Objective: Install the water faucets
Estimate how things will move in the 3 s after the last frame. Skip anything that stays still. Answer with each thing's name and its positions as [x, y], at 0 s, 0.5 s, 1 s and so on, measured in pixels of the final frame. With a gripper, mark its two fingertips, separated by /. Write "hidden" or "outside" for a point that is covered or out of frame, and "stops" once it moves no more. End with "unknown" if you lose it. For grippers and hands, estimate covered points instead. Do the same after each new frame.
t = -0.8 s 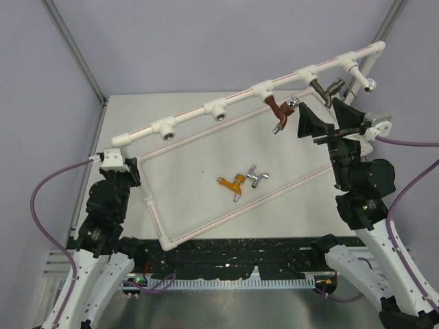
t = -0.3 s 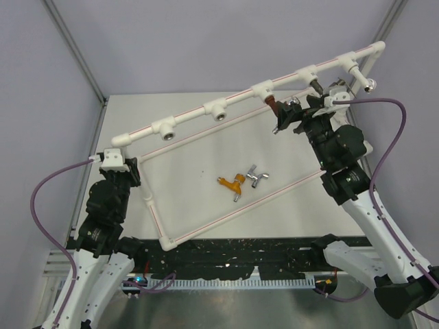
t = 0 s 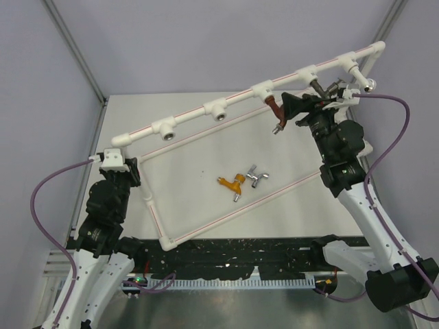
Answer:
white pipe frame: [248, 143] [249, 143] [250, 143] [251, 140] [253, 136] stops
brown faucet: [281, 112] [282, 114] [283, 114] [284, 110] [282, 105] [281, 104] [279, 103]
robot's left gripper: [127, 158]/[134, 158] [127, 158]/[135, 158] [128, 157]/[135, 157] [129, 154]/[136, 153] [125, 137]/[133, 136] [96, 154]/[126, 148] [102, 176]/[130, 170]
robot's right gripper: [285, 94]/[304, 94] [291, 94]/[293, 97] [298, 99]/[306, 105] [303, 138]/[327, 137] [308, 169]/[334, 170] [315, 169]/[343, 168] [331, 165]/[361, 170]

